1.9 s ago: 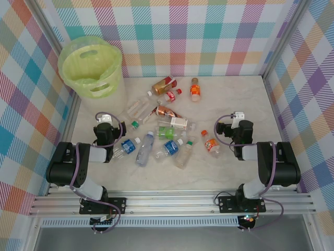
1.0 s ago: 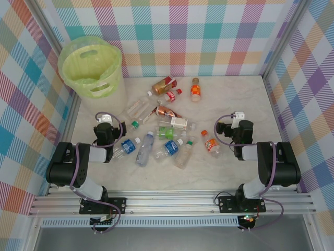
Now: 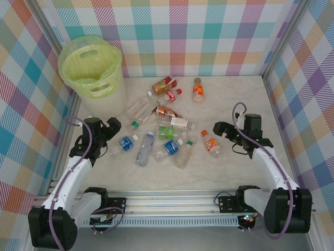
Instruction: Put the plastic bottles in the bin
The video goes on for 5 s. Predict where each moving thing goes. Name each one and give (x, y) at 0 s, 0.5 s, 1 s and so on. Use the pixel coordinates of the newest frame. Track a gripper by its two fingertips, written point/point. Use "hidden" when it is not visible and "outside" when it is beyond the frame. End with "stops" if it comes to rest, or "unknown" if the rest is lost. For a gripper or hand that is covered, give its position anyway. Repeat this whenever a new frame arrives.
orange-label bottle with orange cap: (211, 144) (211, 144) (207, 137) (204, 129) (198, 123) (181, 119) (177, 120) (173, 117) (143, 74) (114, 65) (98, 66)
robot's left gripper: (103, 135)/(116, 123) (111, 140)/(123, 128) (117, 137)/(129, 125) (132, 131)/(145, 121) (152, 121)/(163, 115) (169, 106)/(177, 104) (172, 102)/(175, 101) (169, 101)/(172, 100) (134, 64)/(140, 63) (82, 39)/(87, 35) (86, 65)/(90, 61)
robot's right gripper: (215, 127)/(230, 132) (210, 144)/(224, 150) (208, 151)/(220, 154) (208, 147)/(218, 149) (195, 134)/(204, 133) (178, 130)/(184, 128) (176, 133)/(182, 130) (175, 134)/(186, 128) (189, 122)/(205, 118) (192, 119)/(207, 116) (195, 120)/(211, 118)

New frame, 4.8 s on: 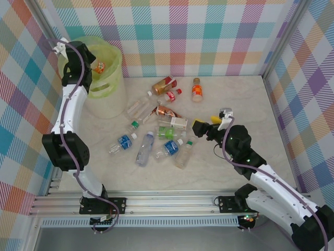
clear bottle with green cap: (184, 155) (184, 155) (184, 155) (184, 155) (184, 155) (186, 156) (190, 155) (193, 151) (176, 131) (166, 123) (162, 121)
robot's left gripper: (77, 55)/(81, 50) (96, 70)/(102, 63) (91, 68)/(104, 54) (103, 92)/(119, 81) (105, 108)/(120, 98) (106, 108)/(121, 98) (106, 107)/(121, 97) (117, 106)/(130, 96) (144, 106)/(156, 100) (161, 102)/(172, 101) (163, 103)/(168, 104)
robot's right gripper: (195, 119)/(210, 117) (195, 120)/(210, 119) (193, 122)/(209, 122) (190, 125)/(206, 128) (180, 154)/(197, 155) (176, 159)/(195, 158) (184, 164)/(198, 163) (188, 159)/(198, 157) (173, 140)/(182, 136) (160, 133)/(168, 128) (158, 132)/(166, 126)

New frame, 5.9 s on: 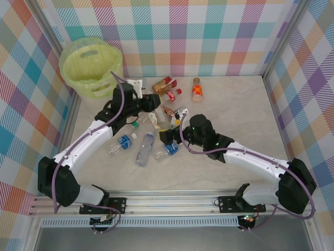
clear bottle with green cap: (157, 117) (137, 89) (104, 59) (99, 61) (102, 71) hidden hidden hidden hidden hidden hidden
clear bottle with white label: (176, 123) (176, 123) (176, 123) (176, 123) (176, 123) (176, 123) (176, 123) (176, 123) (176, 122) (175, 120) (173, 116)
robot's left gripper: (153, 98)/(159, 97) (131, 70)/(140, 69) (89, 36)/(99, 34) (82, 33)/(90, 29) (89, 56)/(102, 45) (87, 51)/(103, 40) (77, 48)/(95, 36) (76, 60)/(95, 49) (82, 78)/(99, 67) (90, 98)/(106, 88) (95, 100)/(110, 90)
robot's right gripper: (160, 131)/(175, 122) (163, 120)/(179, 113) (164, 118)/(180, 111) (165, 119)/(181, 112) (168, 120)/(185, 114) (168, 120)/(185, 115) (166, 123)/(183, 118) (176, 127)/(188, 118) (181, 126)/(190, 115) (183, 128)/(188, 120) (185, 127)/(188, 120)

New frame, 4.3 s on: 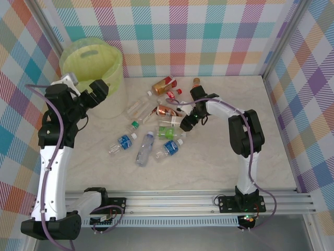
clear bottle with white label: (176, 122) (174, 117) (172, 113) (170, 109) (166, 108) (164, 108) (162, 108) (156, 97) (138, 72) (99, 59) hidden
robot's left gripper: (87, 94)/(103, 84) (94, 100)/(110, 91) (110, 100)/(124, 91) (144, 106)/(158, 100) (149, 102)/(161, 94) (151, 98)/(160, 93) (150, 99)/(159, 94) (142, 85)/(152, 81) (120, 51)/(134, 49) (67, 49)/(83, 44) (63, 63)/(78, 60)
robot's right gripper: (183, 128)/(188, 119) (184, 128)/(187, 122) (183, 124)/(187, 117) (175, 119)/(179, 113) (168, 118)/(173, 112) (167, 120)/(172, 113) (169, 118)/(179, 103) (179, 103)/(197, 96) (182, 100)/(201, 95) stops

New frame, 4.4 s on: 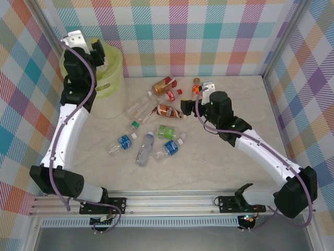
pale blue bottle: (145, 150) (145, 150) (145, 150) (145, 150) (145, 150) (145, 150) (145, 149) (144, 149) (144, 149) (143, 128) (133, 77)
robot's left gripper: (76, 46)/(93, 41) (62, 58)/(77, 54) (66, 60)/(87, 55) (100, 54)/(121, 54) (108, 69)/(129, 67) (127, 124)/(144, 120) (136, 146)/(150, 144) (140, 147)/(151, 147) (141, 146)/(150, 146) (140, 129)/(148, 129) (131, 75)/(140, 75)
robot's right gripper: (184, 100)/(203, 96) (183, 101)/(202, 96) (182, 102)/(201, 97) (185, 103)/(204, 99) (190, 108)/(209, 109) (191, 112)/(209, 115) (192, 120)/(210, 124) (192, 120)/(209, 124) (191, 121)/(209, 124) (191, 120)/(208, 124) (189, 118)/(206, 121)

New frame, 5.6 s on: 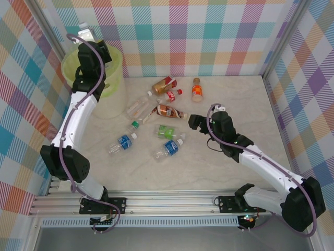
pale blue bottle: (95, 46) (100, 68) hidden hidden hidden hidden hidden hidden hidden hidden hidden
orange-label bottle with tan cap: (197, 90) (197, 90) (197, 90) (197, 90) (197, 90) (197, 90) (197, 90) (199, 95) (189, 101) (176, 108) (171, 110)
robot's left gripper: (88, 46)/(98, 43) (82, 55)/(97, 48) (83, 58)/(102, 49) (87, 59)/(106, 51) (97, 81)/(113, 72) (102, 104)/(117, 94) (102, 108)/(116, 97) (110, 105)/(122, 95) (130, 106)/(141, 97) (154, 103)/(166, 97) (160, 99)/(169, 95)
robot's right gripper: (192, 117)/(209, 120) (192, 117)/(209, 120) (192, 118)/(209, 121) (190, 113)/(208, 115) (191, 103)/(208, 104) (188, 99)/(204, 101) (191, 95)/(203, 96) (195, 104)/(204, 104) (190, 112)/(198, 111) (171, 123)/(175, 119) (169, 123)/(173, 118)

